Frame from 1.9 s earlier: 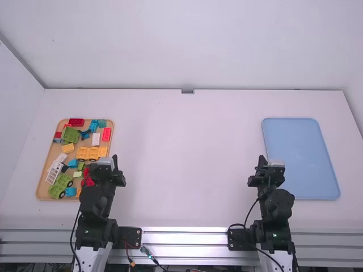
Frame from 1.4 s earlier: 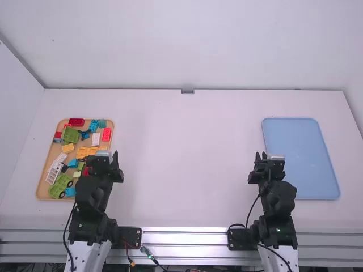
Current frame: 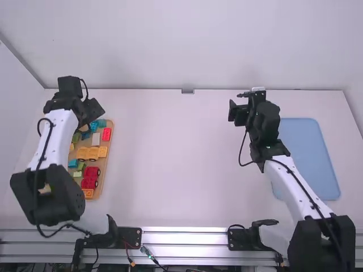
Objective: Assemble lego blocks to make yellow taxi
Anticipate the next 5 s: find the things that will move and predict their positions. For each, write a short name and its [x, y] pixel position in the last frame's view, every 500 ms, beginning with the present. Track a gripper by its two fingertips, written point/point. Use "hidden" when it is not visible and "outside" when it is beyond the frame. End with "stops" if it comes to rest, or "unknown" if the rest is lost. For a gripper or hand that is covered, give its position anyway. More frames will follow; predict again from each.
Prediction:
yellow wheeled car base: [87, 154] [87, 154] [87, 154] [87, 154] [87, 154] [87, 154] [88, 154] [88, 151] [94, 139] [127, 136] [182, 154]
robot's left gripper: [77, 125]/[97, 111] [79, 137]/[96, 120] [86, 150]/[98, 131] [87, 161]/[96, 141] [88, 166]/[97, 146] [89, 163]/[96, 148] [89, 165]/[97, 147] [90, 161]/[96, 150] [86, 145]/[95, 135] [128, 127]/[141, 126] [175, 151]/[178, 163]

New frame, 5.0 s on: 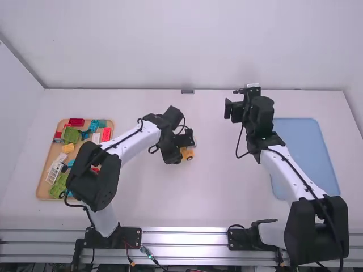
yellow wheeled car base: [182, 154] [183, 167] stops
robot's left gripper: [175, 151]/[178, 163] [178, 162]/[176, 175] [176, 145]/[179, 166] [121, 126]/[142, 128] [68, 146]/[85, 129] [48, 149]/[72, 140] [63, 146]/[81, 132] [60, 161]/[71, 140] [58, 157]/[64, 140] [62, 155]/[67, 139] [63, 157]/[68, 141]

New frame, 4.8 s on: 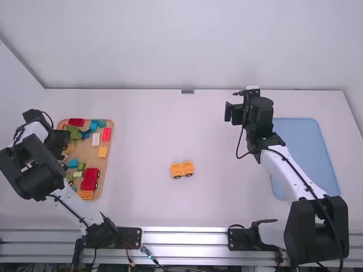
robot's left gripper: [63, 157]/[68, 141] [64, 158]/[69, 142] [64, 161]/[70, 146] [68, 161]/[72, 141] [70, 150]/[73, 130] [55, 145]/[61, 123] [50, 149]/[59, 129] [58, 155]/[66, 139] [66, 158]/[72, 142] [70, 154]/[73, 143] [71, 153]/[73, 142]

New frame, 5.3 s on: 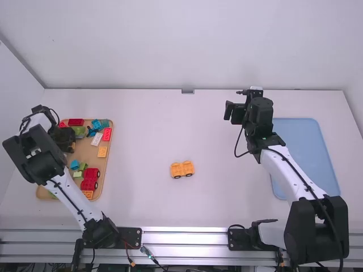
small yellow brick: [69, 146] [69, 146] hidden hidden [116, 105] [130, 110] [149, 116] [167, 122] [167, 122] [167, 122] [193, 112]
robot's left gripper: [72, 152]/[74, 142] [74, 149]/[75, 143] [74, 150]/[76, 145] [68, 131]/[71, 125] [104, 107]/[110, 104] [161, 118]/[164, 121] [170, 127]/[171, 130] [170, 125]/[172, 129] [170, 125]/[172, 129] [169, 121]/[173, 134] [161, 118]/[172, 128]
robot's right gripper: [227, 101]/[251, 102] [227, 102]/[251, 102] [227, 102]/[251, 102] [216, 101]/[238, 98] [197, 106]/[212, 95] [180, 115]/[184, 101] [174, 123]/[170, 112] [168, 128]/[164, 117] [167, 124]/[164, 119] [166, 122]/[165, 119] [190, 109]/[193, 108]

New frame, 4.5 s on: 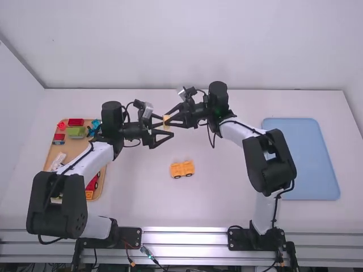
small yellow brick: [167, 122] [193, 112] [209, 143] [208, 160] [209, 166] [209, 168] stops
robot's left gripper: [169, 121]/[173, 134] [161, 118]/[172, 128] [150, 113]/[166, 121] [147, 112]/[164, 119] [147, 115]/[164, 121] [147, 116]/[164, 122] [150, 116]/[166, 126] [163, 128]/[170, 148] [170, 141]/[173, 164] [175, 147]/[177, 169] [174, 147]/[177, 169]
robot's right gripper: [166, 122]/[165, 119] [190, 109]/[193, 108] [203, 141]/[206, 136] [206, 162]/[207, 156] [206, 167]/[207, 162] [205, 175]/[209, 156] [201, 166]/[206, 146] [208, 163]/[217, 143] [208, 173]/[213, 152] [208, 178]/[211, 160] [206, 175]/[208, 165]

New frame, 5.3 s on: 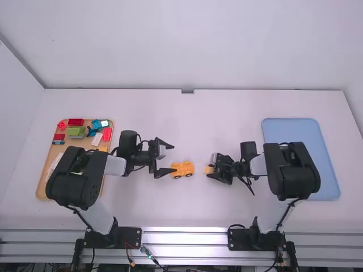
small yellow brick: [210, 170] [208, 168] [205, 163] [203, 163] [195, 165] [190, 167] stops
robot's left gripper: [174, 148]/[177, 170] [184, 156]/[185, 177] [182, 158]/[184, 178] [182, 165]/[183, 178] stops
robot's right gripper: [207, 175]/[209, 166] [206, 173]/[206, 166] [202, 166]/[203, 159] [202, 166]/[203, 160] [193, 169]/[193, 162] [189, 172]/[189, 165] [189, 171]/[189, 165] [185, 172]/[185, 166] [187, 171]/[187, 165] [188, 171]/[188, 165] [188, 173]/[188, 161]

